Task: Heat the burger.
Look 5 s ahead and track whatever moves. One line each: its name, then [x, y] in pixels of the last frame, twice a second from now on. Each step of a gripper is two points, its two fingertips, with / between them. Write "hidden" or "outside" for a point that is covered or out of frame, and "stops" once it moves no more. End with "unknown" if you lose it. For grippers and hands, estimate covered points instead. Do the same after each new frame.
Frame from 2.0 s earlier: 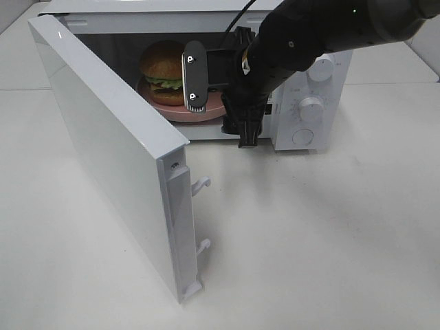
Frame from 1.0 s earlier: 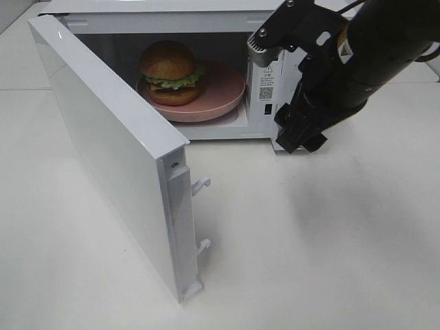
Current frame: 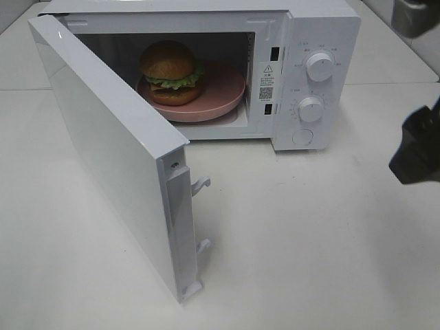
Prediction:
right gripper: [400, 179]/[439, 175] [437, 238]/[439, 234] outside outside outside outside outside outside outside outside outside

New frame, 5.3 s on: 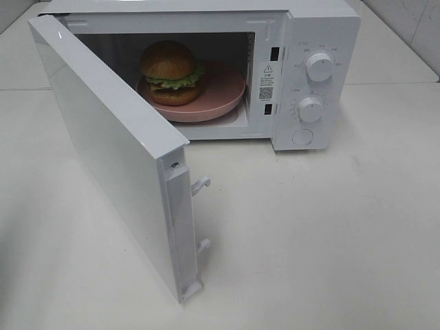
white microwave door: [114, 151] [114, 151] [114, 151] [114, 151] [142, 120] [169, 88] stops
left gripper: outside outside outside [49, 102]/[0, 102] [104, 91]/[46, 90] [158, 80]/[93, 78] [205, 74]/[142, 71] [240, 70]/[180, 65] [254, 68]/[197, 62] [243, 96]/[186, 84] [207, 156]/[146, 133]

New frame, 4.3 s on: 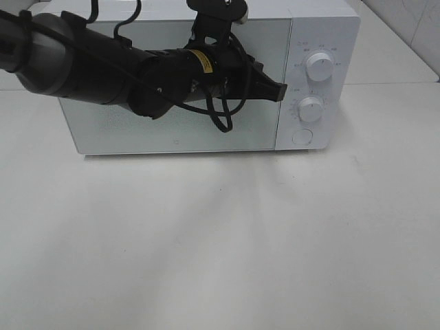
left gripper: [260, 67]/[205, 60] [224, 128]/[165, 110] [187, 188]/[125, 160] [163, 228]/[98, 193] outside outside outside outside outside outside outside

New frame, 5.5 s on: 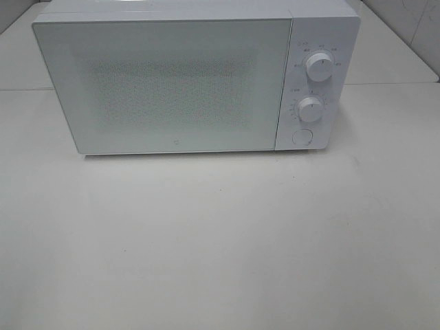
right gripper: outside outside outside outside outside [393, 52]/[439, 54] [350, 88]/[428, 88] [303, 131]/[386, 129] [300, 156]/[378, 155] [301, 150]/[373, 150] [307, 124]/[371, 125]

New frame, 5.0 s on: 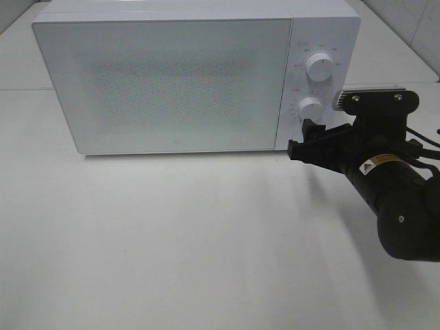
right gripper: [307, 124]/[371, 125] [289, 109]/[346, 111] [289, 105]/[341, 107] [294, 108]/[331, 109] [298, 109]/[323, 109] [298, 108]/[323, 111] [302, 101]/[319, 118] [308, 97]/[312, 122] [309, 97]/[311, 122] [309, 95]/[311, 125] [308, 90]/[314, 133]

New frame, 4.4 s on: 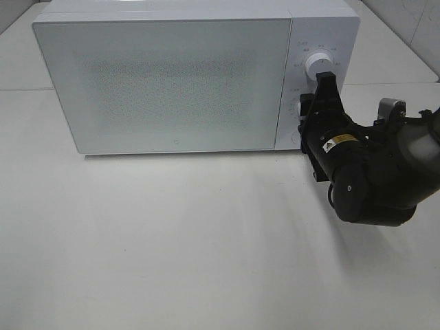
right gripper: [309, 96]/[311, 124] [308, 91]/[313, 131] [308, 85]/[316, 139] [306, 97]/[333, 141] [307, 155]/[329, 121] [347, 178]/[371, 167] [388, 200]/[414, 213] [428, 211]/[439, 241] outside outside outside

